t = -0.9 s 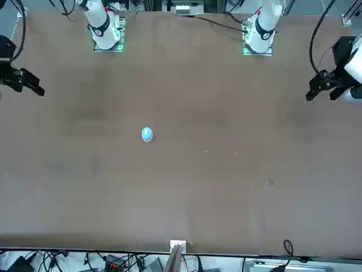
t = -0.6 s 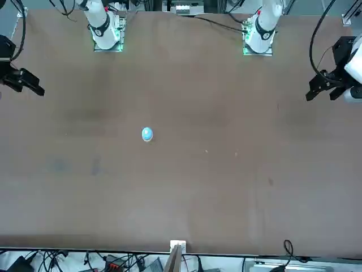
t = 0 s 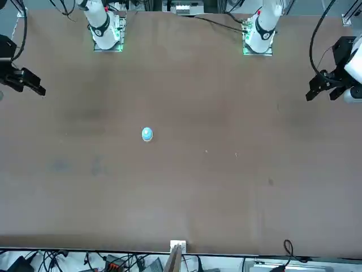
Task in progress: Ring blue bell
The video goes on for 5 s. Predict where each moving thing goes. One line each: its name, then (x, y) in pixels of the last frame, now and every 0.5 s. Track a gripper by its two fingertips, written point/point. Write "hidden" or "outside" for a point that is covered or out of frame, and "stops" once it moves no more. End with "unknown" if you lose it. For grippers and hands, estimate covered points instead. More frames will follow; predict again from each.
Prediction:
left gripper: (44, 95)/(21, 92) (44, 95)/(21, 92) (45, 95)/(23, 91) (45, 95)/(22, 91) (46, 96)/(24, 93) (48, 101)/(38, 100) (59, 101)/(55, 100) (102, 114)/(100, 114) (129, 124)/(127, 124) (137, 129)/(135, 129) (145, 130)/(143, 130)

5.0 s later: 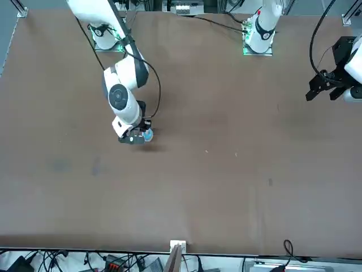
left gripper: (145, 130)/(143, 130) (147, 131)/(145, 131) (147, 130)/(145, 130) (147, 132)/(145, 132) (148, 133)/(146, 133) (149, 133)/(146, 133) (146, 131)/(144, 131) (135, 128)/(133, 128) (113, 127)/(111, 127) (89, 127)/(86, 127) (64, 127)/(62, 127)

